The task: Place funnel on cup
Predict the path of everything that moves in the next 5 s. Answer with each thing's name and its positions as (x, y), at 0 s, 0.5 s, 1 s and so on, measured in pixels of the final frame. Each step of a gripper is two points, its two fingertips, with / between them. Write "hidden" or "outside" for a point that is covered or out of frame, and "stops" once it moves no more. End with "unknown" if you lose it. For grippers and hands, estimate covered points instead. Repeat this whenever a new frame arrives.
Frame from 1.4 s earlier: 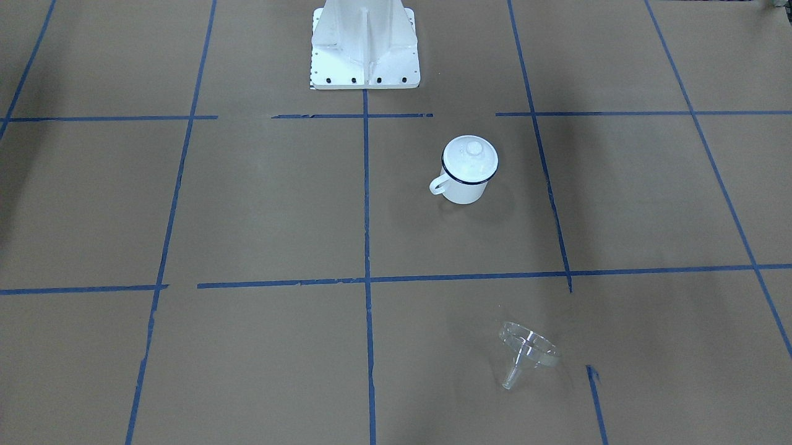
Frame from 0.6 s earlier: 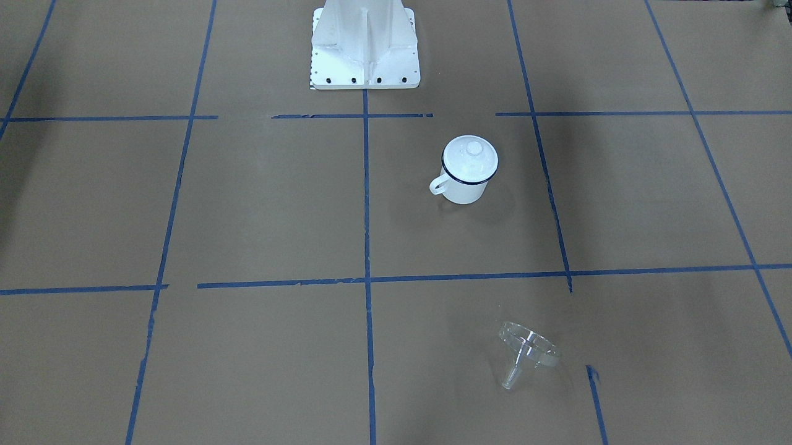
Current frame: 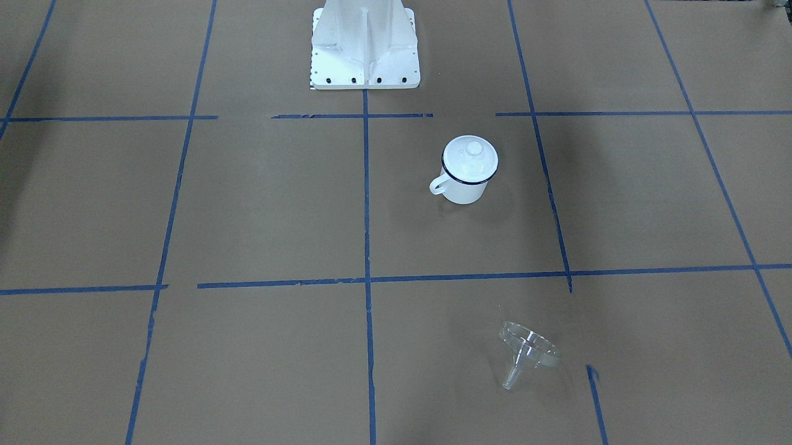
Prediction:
robot's left gripper: outside outside (738, 211)/(690, 197) (607, 183)/(562, 178) (517, 161)/(473, 164) (498, 155)/(454, 160) (492, 152)/(452, 156) (494, 149)/(454, 153) (494, 149)/(455, 154) (491, 150)/(457, 154) (482, 149)/(465, 151)

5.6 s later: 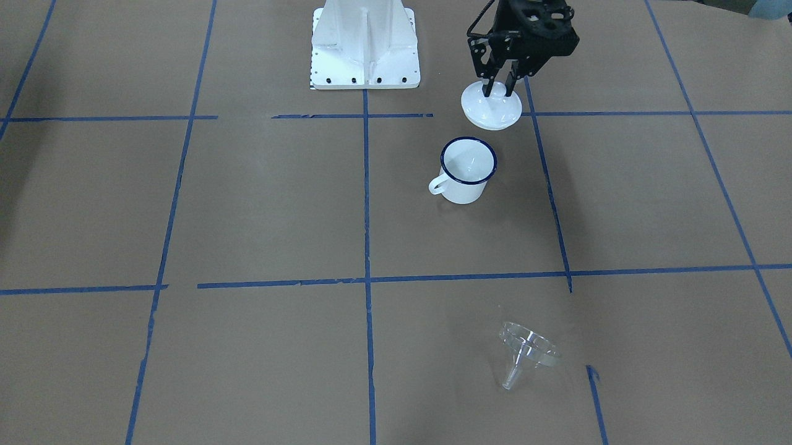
white round lid with knob: (491, 105) (501, 119) (510, 133) (514, 141) (514, 143) stops
robot's left gripper: (505, 97)/(487, 97) (537, 95)/(520, 94) (530, 130)/(515, 129) (525, 136)/(510, 136) (525, 139)/(510, 138) (526, 143)/(510, 143) (537, 138)/(500, 135) (564, 147)/(522, 146) (573, 183)/(542, 188) (542, 267)/(528, 284) (529, 322)/(521, 346)

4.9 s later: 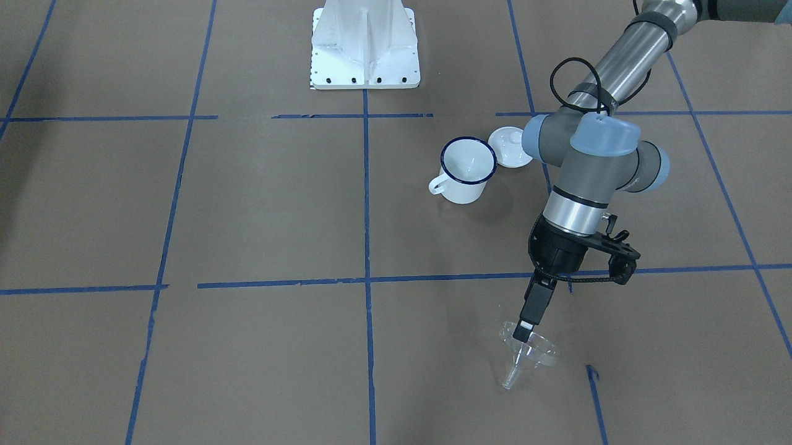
clear funnel: (526, 351) (526, 351) (526, 351) (528, 332) (533, 295) (538, 257) (531, 188) (524, 123) (501, 134) (479, 146) (469, 151)
robot's left gripper: (529, 314)/(520, 336) (531, 336)/(523, 360) (532, 349)/(527, 367) (531, 361)/(531, 362) (528, 354)/(528, 355) (534, 270)/(534, 271) (518, 169)/(517, 170) (495, 132)/(493, 133) (468, 147)/(466, 148) (453, 158)/(451, 159) (445, 162)/(443, 163)

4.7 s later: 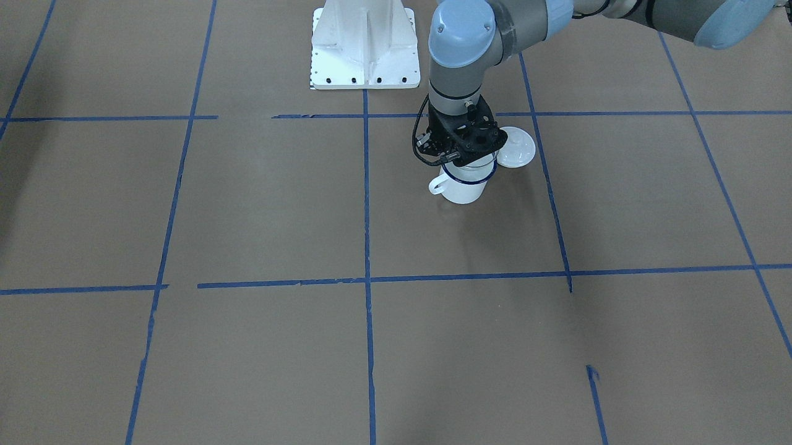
robot's left gripper: (448, 158)/(447, 158) (445, 169)/(443, 169) (445, 169)/(443, 170) (463, 158)/(433, 170) (559, 159)/(511, 165) (768, 178)/(709, 171) outside outside stops

